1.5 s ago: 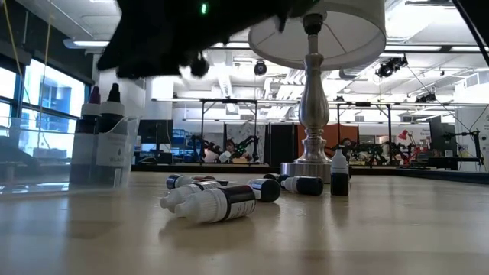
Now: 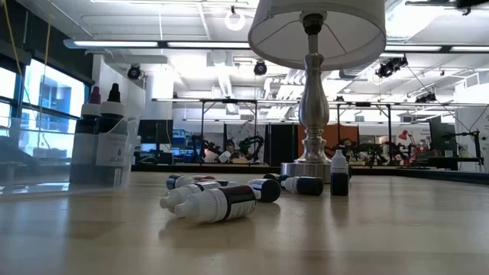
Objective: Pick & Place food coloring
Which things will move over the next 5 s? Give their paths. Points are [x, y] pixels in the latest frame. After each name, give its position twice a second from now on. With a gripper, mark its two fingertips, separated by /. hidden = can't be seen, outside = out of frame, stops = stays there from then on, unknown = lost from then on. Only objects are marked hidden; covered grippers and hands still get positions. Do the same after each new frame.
large blue-tipped food coloring bottle: hidden hidden hidden [475, 194] [429, 181] [353, 159] [323, 156] [317, 151] [308, 144] [298, 131] [287, 115]
robot's left gripper: outside outside outside outside outside outside outside [254, 35]/[247, 16] [281, 56]/[281, 30] [278, 71]/[278, 46] [266, 87]/[266, 66]
robot's right gripper: outside outside outside/[471, 57] outside [444, 192]/[402, 187] [325, 136]/[308, 139] [326, 156]/[310, 156] [319, 151]/[304, 151] [302, 133]/[292, 135] [294, 123]/[285, 126] [289, 112]/[280, 117]

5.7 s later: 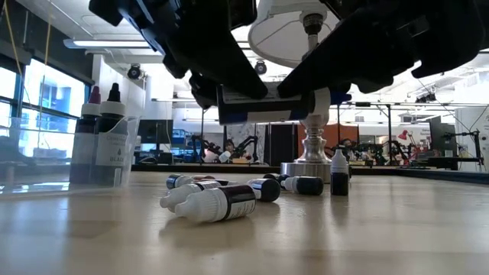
large blue-tipped food coloring bottle: [280, 102] [281, 99] [284, 56] [287, 13] hidden hidden hidden hidden hidden hidden hidden
robot's left gripper: [265, 96]/[265, 74] [265, 90]/[264, 76] [271, 70]/[271, 54] outside outside outside outside outside outside outside outside
robot's right gripper: [278, 91]/[270, 97] [270, 74]/[263, 81] outside outside outside outside outside outside outside outside outside

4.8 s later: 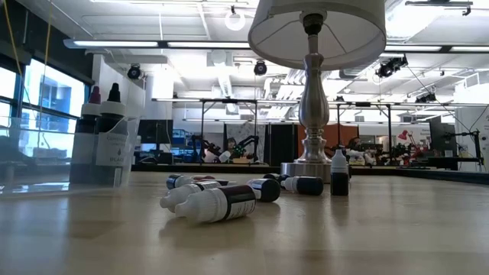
large blue-tipped food coloring bottle: hidden hidden hidden hidden hidden [220, 14] [224, 12] [230, 10] [172, 32] [100, 60] [42, 88]
robot's left gripper: outside outside outside outside outside outside outside outside outside outside [60, 72]/[58, 67]
robot's right gripper: outside outside outside outside outside/[182, 2] outside outside outside outside outside outside

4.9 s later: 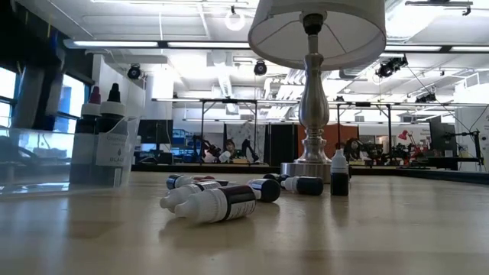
large blue-tipped food coloring bottle: [41, 82] [42, 110] [44, 137] stops
small green food coloring bottle: [193, 196] [193, 196] [193, 196] [193, 196] [193, 196] [193, 196] [193, 196] [192, 196] [188, 196] [188, 191] [186, 167]
small dark purple food coloring bottle: [226, 189] [226, 189] [226, 189] [226, 189] [226, 189] [226, 189] [228, 190] [237, 191] [245, 192] [261, 192] [262, 192]
small dark food coloring bottle: [261, 189] [261, 189] [261, 189] [261, 189] [261, 189] [261, 189] [261, 189] [261, 189] [262, 189] [270, 189] [272, 189]
robot's left gripper: [62, 51]/[59, 45] [62, 103]/[60, 99] [62, 101]/[59, 97] [65, 28]/[59, 21] outside [136, 39]/[129, 19] [201, 133]/[204, 114] [207, 160]/[211, 144] [212, 169]/[211, 158] [213, 181]/[198, 184] [219, 162]/[214, 162]
robot's right gripper: outside outside outside outside outside/[288, 10] [338, 64]/[335, 75] [343, 65]/[338, 76] stops

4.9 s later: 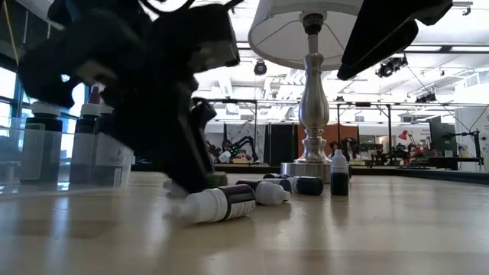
small green food coloring bottle: [196, 183] [150, 99] hidden hidden hidden hidden hidden hidden hidden hidden hidden
small dark food coloring bottle: [339, 173] [339, 173] [339, 173] [339, 173] [339, 173] [339, 173] [339, 173] [341, 173] [343, 173] [342, 173] [261, 64]
robot's left gripper: [215, 172]/[208, 173] [163, 94]/[155, 92] [18, 20]/outside outside outside outside [24, 20]/outside outside stops
robot's right gripper: [343, 64]/[339, 76] [343, 64]/[339, 76] [339, 57]/[335, 72] [330, 50]/[327, 65] [322, 50]/[320, 63] [322, 49]/[321, 64] [329, 62]/[328, 73] [324, 135]/[325, 139] [331, 163]/[327, 164] [330, 193]/[328, 191] [241, 76]/[243, 80]

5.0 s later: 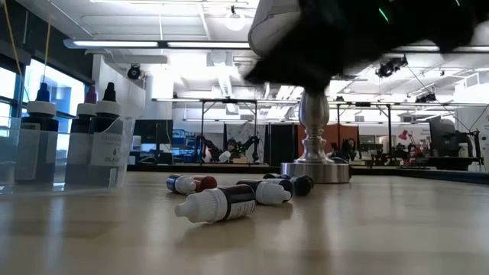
small dark food coloring bottle: [261, 64] hidden hidden [43, 176] stops
small dark food coloring bottle: [182, 184] [182, 184] [182, 184] [182, 184] [182, 184] [182, 184] [182, 184] [147, 186] [141, 186] stops
small red food coloring bottle: [201, 184] [201, 184] [201, 184] [201, 184] [201, 184] [201, 184] [201, 184] [256, 183] [261, 183] stops
robot's left gripper: outside outside outside outside [107, 1]/outside [187, 146]/[171, 146] [191, 160]/[180, 163] [182, 179]/[173, 183] [175, 146]/[167, 145] [151, 157]/[137, 159] [152, 180]/[137, 184]
robot's right gripper: [241, 76]/[243, 80] [12, 48]/[27, 54] outside outside/[21, 66] outside [322, 74]/[324, 74] [335, 77]/[336, 80] [319, 56]/[320, 61] stops

